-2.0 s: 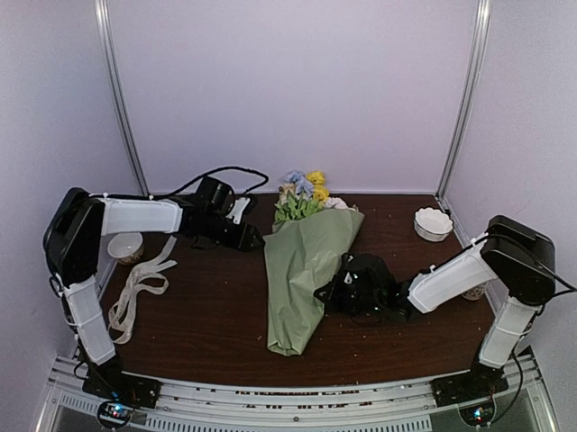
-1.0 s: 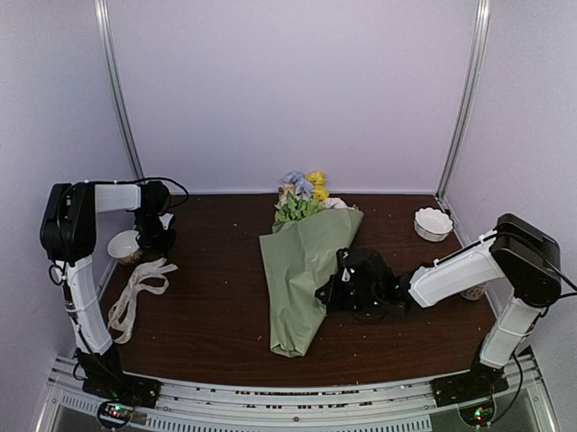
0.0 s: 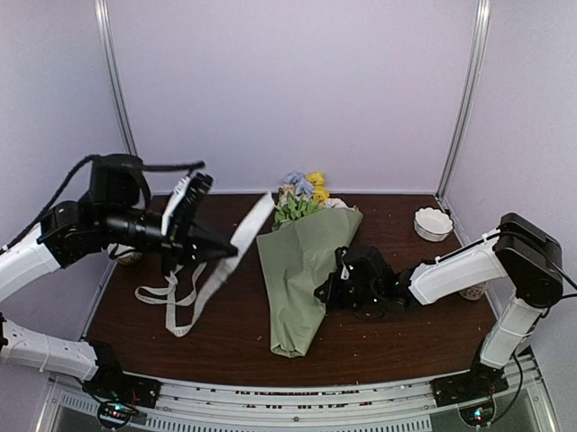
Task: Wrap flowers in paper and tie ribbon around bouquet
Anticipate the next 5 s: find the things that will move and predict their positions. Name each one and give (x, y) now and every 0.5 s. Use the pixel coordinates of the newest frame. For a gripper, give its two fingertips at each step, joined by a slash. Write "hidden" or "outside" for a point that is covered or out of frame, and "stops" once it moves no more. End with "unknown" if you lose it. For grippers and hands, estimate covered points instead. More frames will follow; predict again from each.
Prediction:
white printed ribbon: (204, 281) (198, 246) (208, 290) (220, 342) (238, 352) stops
robot's left gripper: (235, 247)/(235, 247) (206, 208)/(206, 208) (269, 305)/(269, 305) (332, 375)/(332, 375) (354, 330)/(349, 348) (338, 282)/(338, 331) (246, 269)/(265, 277) (257, 292)/(270, 288) (250, 290)/(262, 286) (252, 289)/(267, 286) (269, 296)/(280, 292)

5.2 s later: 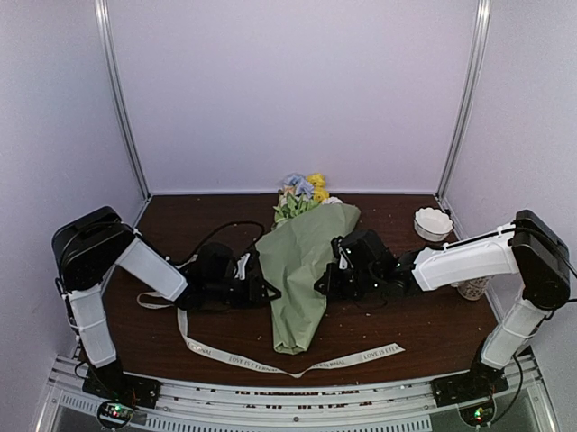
flower bouquet in green paper: (303, 254) (305, 255) (307, 257) (308, 257) (308, 257) (310, 256) (312, 254) (313, 255) stops
white printed ribbon: (239, 351) (239, 351) (239, 351) (239, 351) (240, 348) (251, 345) (271, 332) (305, 305) (345, 275) (324, 279) (300, 286)
robot's left gripper: (273, 298)/(281, 295) (280, 298)/(280, 298) (280, 297)/(280, 297) (280, 298)/(280, 298) (280, 298)/(280, 298) (281, 297)/(281, 297) (286, 286)/(286, 286) (288, 283)/(288, 283) (289, 293)/(289, 293) (290, 298)/(290, 298) (282, 298)/(288, 296)
robot's right gripper: (316, 286)/(316, 286) (315, 286)/(320, 288) (329, 295)/(340, 293) (307, 368)/(316, 354) (313, 375)/(313, 375) (331, 359)/(331, 359) (350, 338)/(350, 338) (384, 273)/(384, 273) (408, 180)/(408, 180) (312, 235)/(312, 235) (306, 276)/(306, 276)

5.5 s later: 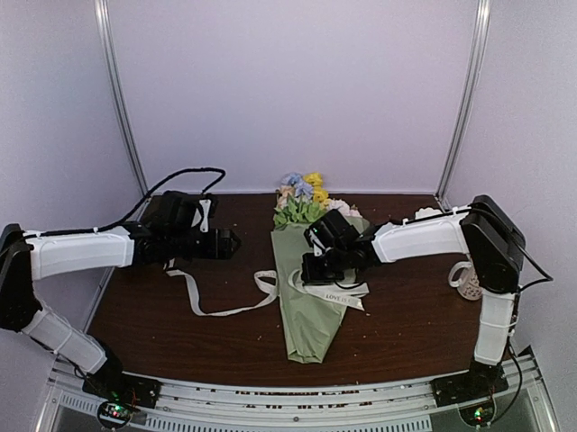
white printed ribbon: (274, 293) (274, 293) (274, 293) (277, 292) (297, 283) (302, 285) (304, 289) stops
robot's left gripper: (216, 243)/(240, 243) (163, 265)/(193, 259) (168, 273)/(190, 267) (182, 267)/(182, 267) (261, 210)/(261, 210) (301, 246)/(301, 246) (308, 265)/(308, 265) stops
robot's right gripper: (304, 277)/(304, 277) (303, 278)/(304, 278) (305, 279)/(305, 279) (306, 279)/(306, 279) (300, 276)/(303, 276) (300, 256)/(308, 259) (307, 251)/(315, 255) (312, 241)/(320, 245) (321, 255)/(330, 258) (319, 263)/(330, 266) (324, 267)/(324, 267)

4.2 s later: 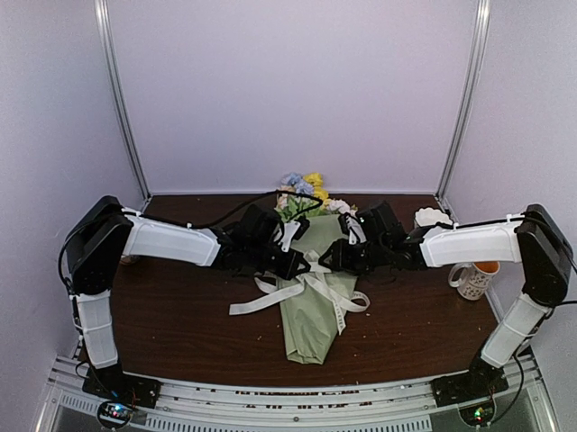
white printed ribbon: (304, 290) (304, 290) (304, 290) (304, 290) (303, 290) (298, 287) (284, 284) (270, 299) (272, 297) stops
robot's left gripper: (309, 268)/(309, 268) (309, 268)/(309, 268) (304, 269)/(312, 274) (297, 242)/(309, 250) (302, 262)/(303, 262) (276, 245)/(276, 245) (218, 253)/(218, 253) (186, 289)/(189, 288) (191, 278)/(204, 275) (279, 277)/(286, 299) (281, 292)/(282, 298)
robot's right gripper: (320, 261)/(330, 263) (321, 265)/(329, 267) (324, 267)/(324, 267) (325, 270)/(325, 270) (325, 269)/(325, 270) (337, 266)/(337, 266) (336, 270)/(336, 270) (336, 268)/(336, 268) (331, 238)/(331, 238) (336, 225)/(337, 225) (342, 245)/(342, 245)

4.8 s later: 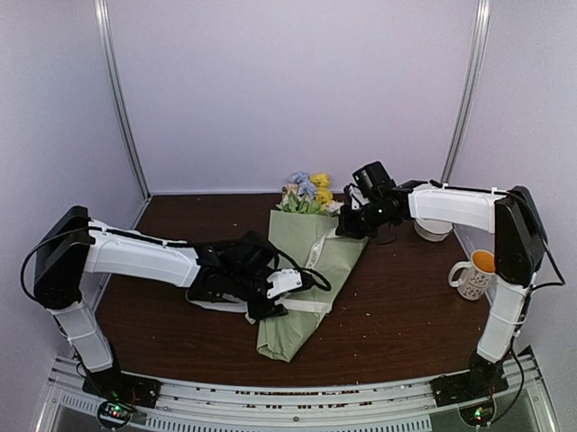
robot's left gripper: (282, 293)/(286, 313) (282, 293)/(282, 293) (296, 279)/(296, 279) (299, 276)/(299, 276) (298, 282)/(298, 282) stops
robot's right gripper: (339, 232)/(339, 232) (336, 260)/(336, 260) (305, 292)/(305, 292) (299, 306)/(306, 304) (301, 265)/(312, 263) (336, 258)/(349, 257) (333, 295)/(347, 295) (327, 288)/(327, 288) (301, 306)/(304, 305) (328, 273)/(342, 269) (305, 343)/(322, 337)

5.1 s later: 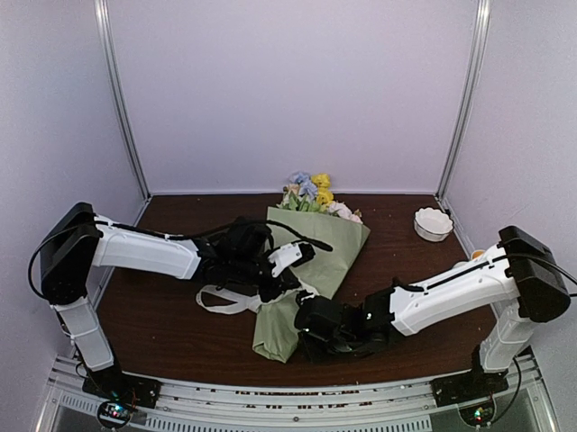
white printed ribbon: (276, 301) (276, 301) (276, 301) (274, 301) (275, 297) (280, 288) (292, 276) (306, 263) (314, 259) (315, 261) (317, 265)
robot's left gripper: (299, 284)/(299, 284) (299, 284)/(299, 284) (296, 282)/(299, 289) (287, 249)/(298, 275) (202, 276)/(222, 285) (209, 295)/(215, 298) (218, 280)/(218, 280) (209, 270)/(209, 270) (200, 272)/(200, 272) (199, 273)/(199, 273) (189, 279)/(189, 279)
robot's right gripper: (300, 345)/(315, 339) (313, 345)/(323, 341) (335, 339)/(335, 339) (336, 317)/(337, 317) (328, 284)/(328, 284) (327, 240)/(327, 240) (354, 200)/(354, 200) (412, 195)/(412, 195) (441, 214)/(441, 214) (462, 205)/(462, 205) (499, 214)/(499, 214)

